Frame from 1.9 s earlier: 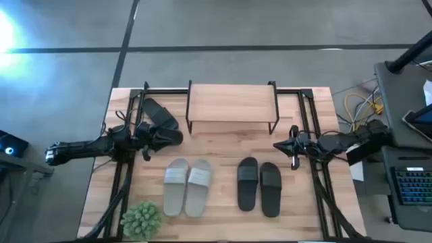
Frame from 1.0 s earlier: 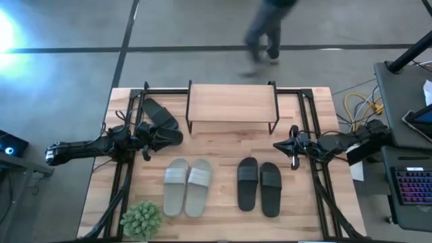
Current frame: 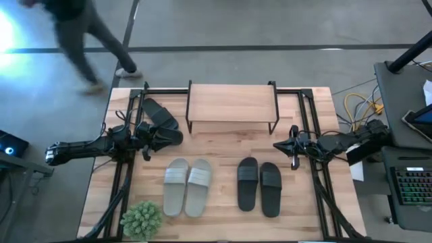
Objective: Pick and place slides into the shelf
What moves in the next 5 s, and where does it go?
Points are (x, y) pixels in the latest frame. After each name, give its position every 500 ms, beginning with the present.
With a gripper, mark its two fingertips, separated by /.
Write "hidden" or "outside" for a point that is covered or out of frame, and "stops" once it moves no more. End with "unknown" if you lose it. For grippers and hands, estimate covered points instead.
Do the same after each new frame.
black slide sandal: (271, 189) (271, 189) (271, 189) (271, 189) (271, 189) (271, 189) (271, 188) (271, 187) (271, 186) (268, 166) (264, 141)
robot's left gripper: (173, 141)/(173, 142) (173, 141)/(173, 142) (169, 126)/(169, 127) (141, 106)/(141, 106) (159, 106)/(160, 107) (162, 111)/(162, 112) (163, 109)/(163, 109) (162, 113)/(163, 113) (163, 113)/(163, 113) (164, 112)/(164, 113) (168, 110)/(169, 111)
robot's right gripper: (273, 145)/(273, 145) (276, 142)/(276, 142) (284, 128)/(284, 128) (280, 121)/(279, 121) (271, 116)/(275, 116) (264, 157)/(269, 152) (276, 187)/(281, 179) (271, 191)/(275, 183) (272, 178)/(276, 172) (275, 171)/(275, 171) (265, 151)/(266, 151)

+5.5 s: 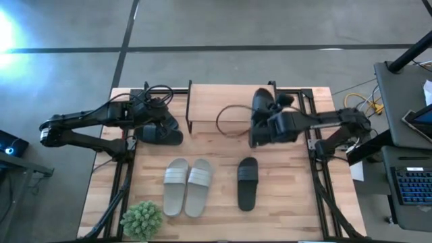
black slide sandal: (261, 116) (261, 99) (264, 99) (263, 99) (261, 133) (252, 149) (255, 141) (257, 139) (256, 138) stops
robot's right gripper: (267, 103)/(267, 103) (262, 86)/(262, 85) (262, 88)/(262, 87) (262, 86)/(262, 86) (262, 143)/(262, 143) (254, 136)/(254, 136) (261, 127)/(261, 127) (256, 129)/(257, 125) (256, 130)/(259, 123) (256, 157)/(259, 152) (238, 154)/(238, 154)

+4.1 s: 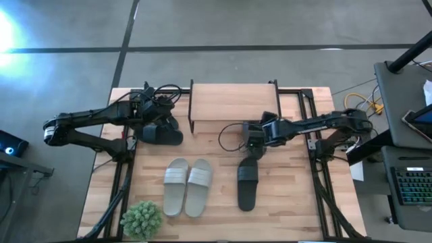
black slide sandal: (255, 138) (254, 137) (253, 136) (254, 135) (262, 131) (260, 129) (259, 127) (259, 126) (258, 122) (257, 119) (257, 118)
robot's left gripper: (171, 104)/(171, 105) (171, 104)/(171, 105) (171, 104)/(171, 105) (171, 105)/(171, 105) (170, 106)/(171, 106) (170, 105)/(171, 106) (171, 105)/(171, 106) (171, 105)/(171, 106) (173, 110)/(173, 110) (167, 113)/(167, 113) (166, 115)/(166, 116)
robot's right gripper: (257, 136)/(260, 128) (251, 161)/(253, 157) (238, 151)/(238, 151) (243, 135)/(243, 135) (246, 132)/(246, 132) (269, 155)/(269, 155) (269, 146)/(269, 146) (257, 153)/(257, 153) (248, 158)/(248, 158) (250, 144)/(250, 144) (255, 167)/(255, 167)

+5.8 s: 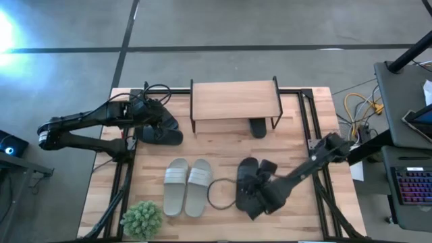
black slide sandal: (246, 184) (245, 179) (244, 175) (236, 155) (239, 145) (240, 144) (239, 141) (238, 139) (238, 138) (238, 135) (239, 132)
robot's right gripper: (252, 181)/(255, 174) (246, 184)/(249, 177) (250, 162)/(251, 161) (238, 142)/(238, 142) (237, 134)/(237, 133) (240, 133)/(240, 130) (241, 135)/(242, 128) (240, 172)/(241, 166) (233, 170)/(233, 170) (235, 146)/(235, 146) (235, 140)/(235, 140)

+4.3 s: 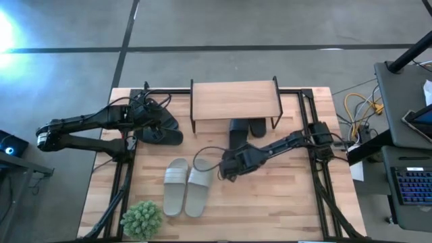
black slide sandal: (238, 136) (239, 133) (239, 130) (240, 127) (240, 123) (240, 120) (240, 117) stops
robot's left gripper: (162, 115)/(163, 116) (162, 116)/(162, 117) (164, 122)/(165, 123) (141, 121)/(143, 123) (136, 129)/(139, 130) (154, 124)/(156, 123) (149, 124)/(151, 122) (159, 126)/(161, 127) (160, 130)/(159, 133) (161, 132)/(159, 134) (158, 134)/(156, 135)
robot's right gripper: (232, 158)/(232, 157) (238, 137)/(238, 137) (228, 158)/(229, 158) (227, 149)/(229, 148) (234, 144)/(240, 139) (234, 139)/(240, 134) (235, 133)/(241, 128) (237, 129)/(242, 123) stops

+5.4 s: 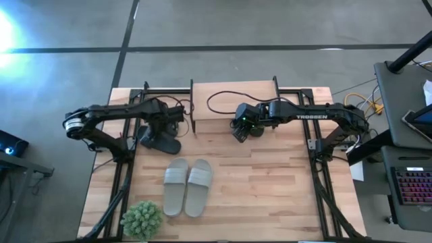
black slide sandal: (159, 140) (159, 140) (159, 140) (159, 140) (159, 140) (159, 140) (159, 140) (159, 140) (160, 138) (163, 136) (162, 131)
robot's left gripper: (163, 136)/(161, 138) (152, 128)/(152, 130) (154, 136)/(155, 138) (157, 137)/(159, 139) (158, 137)/(160, 139) (159, 136)/(162, 138) (155, 137)/(157, 139) (151, 139)/(156, 143) (149, 139)/(152, 140) (156, 136)/(156, 136) (168, 128)/(168, 128)
robot's right gripper: (238, 129)/(243, 123) (239, 127)/(244, 122) (239, 126)/(244, 121) (240, 120)/(246, 115) (241, 118)/(247, 114) (241, 118)/(246, 113) (242, 117)/(247, 111) stops

